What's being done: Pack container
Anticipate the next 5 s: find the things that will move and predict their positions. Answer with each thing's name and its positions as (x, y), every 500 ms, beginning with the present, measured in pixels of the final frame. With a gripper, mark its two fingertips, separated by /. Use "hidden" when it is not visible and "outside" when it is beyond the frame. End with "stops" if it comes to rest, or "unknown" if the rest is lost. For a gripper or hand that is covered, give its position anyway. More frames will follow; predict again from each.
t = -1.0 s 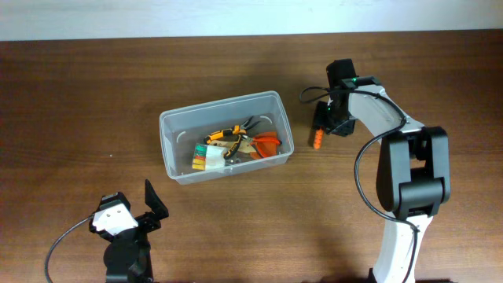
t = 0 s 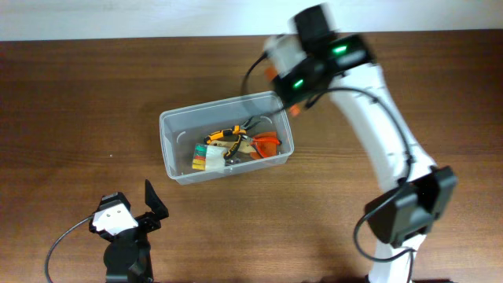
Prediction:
orange socket rail: (283, 92) (236, 127) (234, 139) stops
robot's right gripper: (269, 99)/(271, 98) (234, 131)/(233, 126) (227, 136)/(234, 102) (216, 113)/(243, 80) (241, 92)/(271, 60) (357, 90)/(406, 55) (345, 188)/(387, 170) (331, 210)/(365, 201) (335, 209)/(370, 202) stops

